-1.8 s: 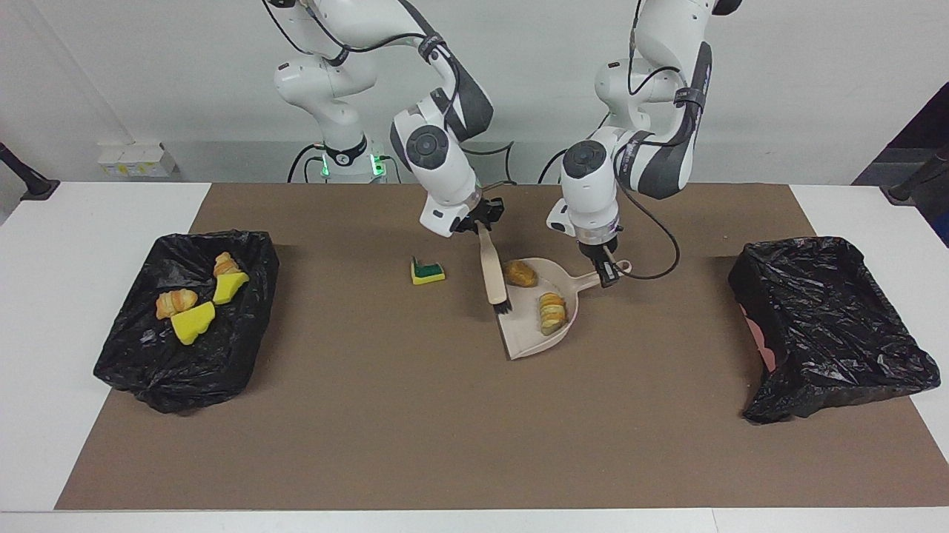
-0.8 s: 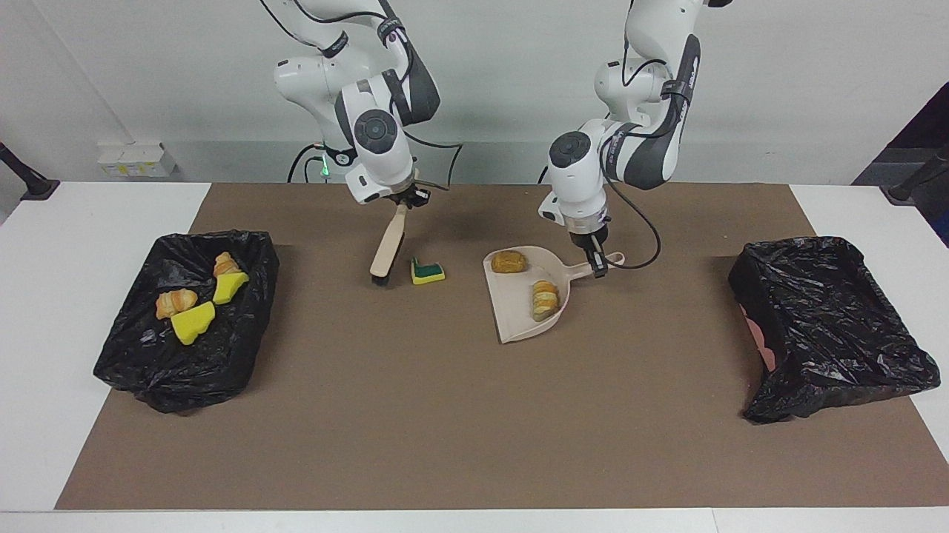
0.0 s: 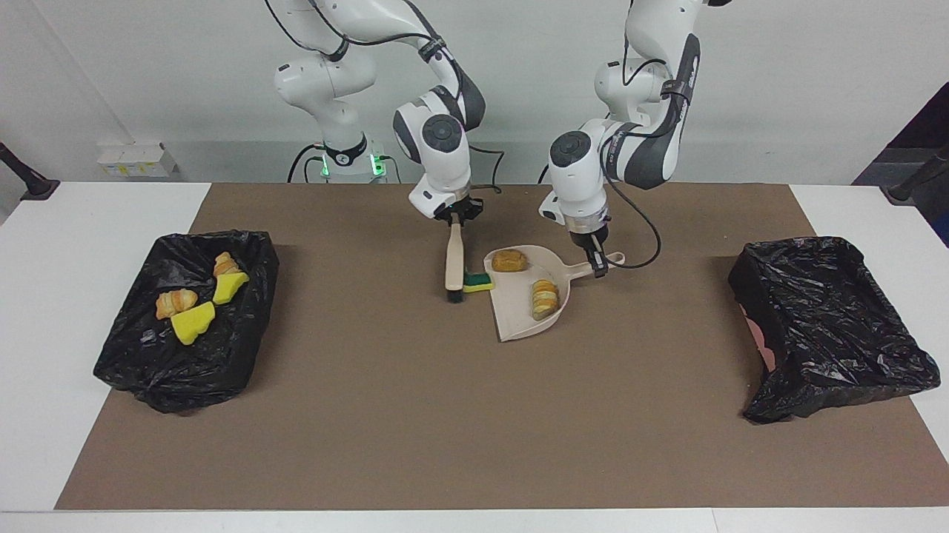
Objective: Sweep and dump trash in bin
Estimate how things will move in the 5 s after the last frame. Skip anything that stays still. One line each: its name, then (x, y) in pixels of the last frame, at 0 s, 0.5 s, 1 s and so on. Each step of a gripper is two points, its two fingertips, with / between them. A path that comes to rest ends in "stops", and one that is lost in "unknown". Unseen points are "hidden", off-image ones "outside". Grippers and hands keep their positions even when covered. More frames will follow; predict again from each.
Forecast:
beige hand brush: (455, 258) (502, 252) (481, 252) (493, 230) (501, 221) stops
beige dustpan: (534, 290) (534, 289) (545, 286) (576, 289) (677, 280) (785, 277) (878, 283) (902, 291) (910, 286) (917, 264) (890, 257)
yellow and green sponge: (476, 281) (528, 278) (537, 275) (566, 277) (660, 268) (762, 265) (853, 274) (875, 284) (850, 297) (839, 298) (824, 306)
brown bread roll: (509, 262) (531, 261) (543, 259) (573, 262) (664, 249) (761, 244) (844, 251) (858, 260) (799, 266) stops
striped croissant piece: (544, 299) (546, 301) (554, 301) (585, 303) (693, 293) (807, 290) (906, 293) (924, 302) (873, 313) (854, 319) (830, 334)
robot's left gripper: (596, 267)/(600, 276) (596, 268)/(600, 278) (610, 273)/(612, 283) (644, 279)/(646, 290) (735, 262)/(740, 273) (856, 245)/(869, 255) outside outside outside outside outside
robot's right gripper: (453, 225)/(462, 225) (488, 222)/(497, 219) (466, 219)/(475, 216) (480, 200)/(489, 198) (496, 195)/(505, 194) (485, 191)/(516, 191) (450, 190)/(489, 187) (393, 194)/(436, 186) (289, 210)/(339, 201) (219, 219)/(273, 217) (221, 201)/(276, 203)

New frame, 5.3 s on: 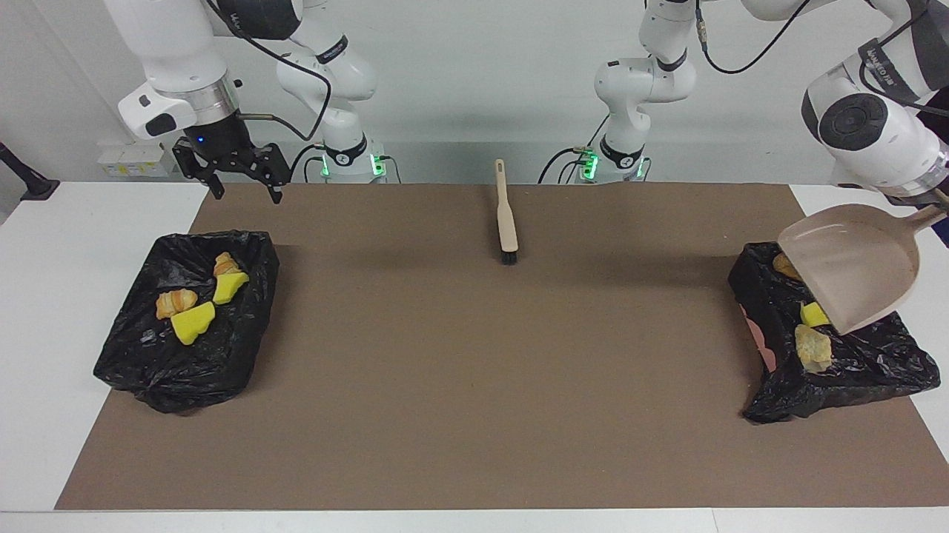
beige dustpan: (857, 262) (717, 290) (630, 319) (564, 328) (529, 340) (519, 346) stops
robot's left gripper: outside (773, 228)/(787, 237) (655, 249)/(670, 254) (569, 260)/(582, 261) (520, 272)/(534, 273) (510, 279)/(524, 280) (512, 286)/(529, 287) (532, 286)/(575, 287) (617, 244)/(668, 247) (705, 183)/(761, 189) (721, 175)/(777, 181)

